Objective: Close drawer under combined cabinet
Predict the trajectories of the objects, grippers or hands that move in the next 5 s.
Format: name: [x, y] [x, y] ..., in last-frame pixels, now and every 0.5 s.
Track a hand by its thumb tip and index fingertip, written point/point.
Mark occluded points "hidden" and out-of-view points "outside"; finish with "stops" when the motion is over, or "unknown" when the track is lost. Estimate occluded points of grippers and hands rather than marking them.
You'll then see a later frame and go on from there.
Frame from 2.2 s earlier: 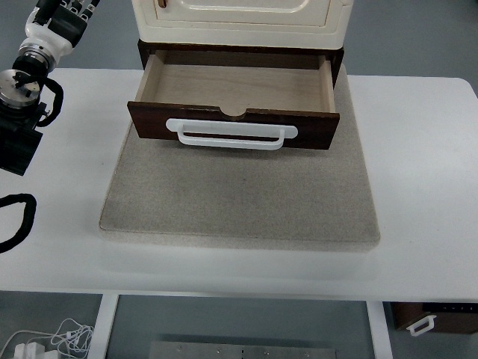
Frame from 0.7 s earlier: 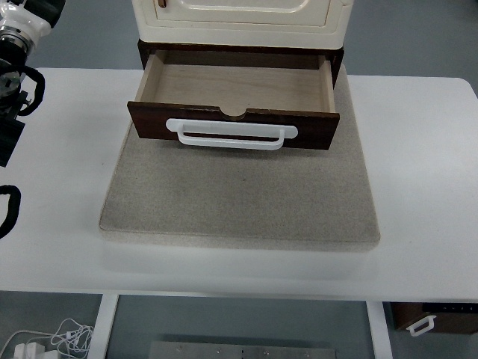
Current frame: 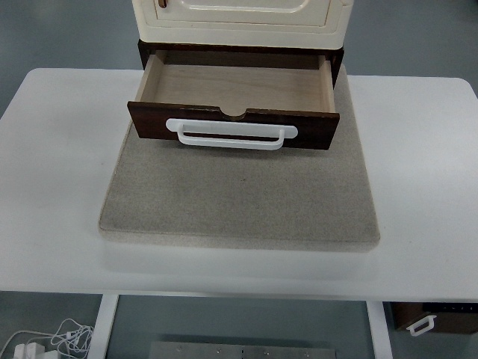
dark wooden drawer with white handle: [235, 103] [235, 103] [235, 103] [235, 103] [235, 103] [235, 103] [235, 103] [236, 101] [237, 96] [238, 88] [238, 81]
black and white robot hand: outside outside outside [283, 61]/[329, 0] [284, 160]/[357, 92] [262, 213]/[331, 157] [237, 242]/[294, 199] [232, 226]/[283, 184] [226, 210]/[274, 168] [223, 186]/[264, 143] [222, 164]/[258, 119]

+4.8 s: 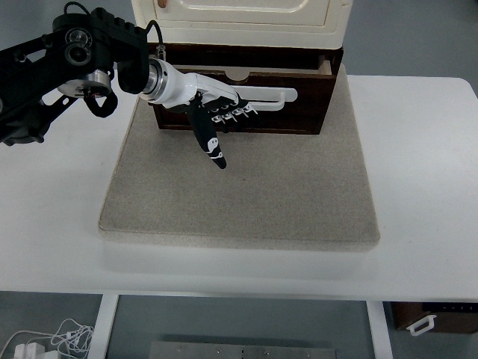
black and white robot hand: [223, 167]/[261, 122] [221, 158]/[254, 114] [219, 150]/[248, 105] [217, 141]/[242, 97] [229, 146]/[259, 101] [243, 151]/[276, 105] [288, 111]/[328, 52] outside outside outside outside

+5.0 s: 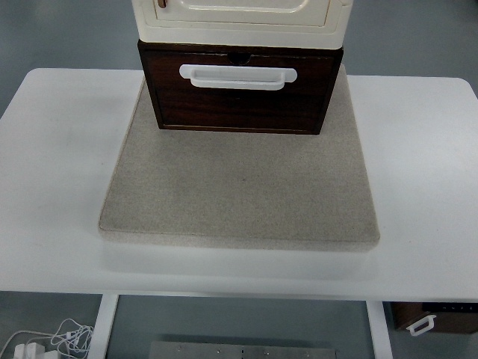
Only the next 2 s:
black and white robot hand: outside outside [78, 2]/[85, 0] [88, 7]/[97, 0] [96, 10]/[105, 1]

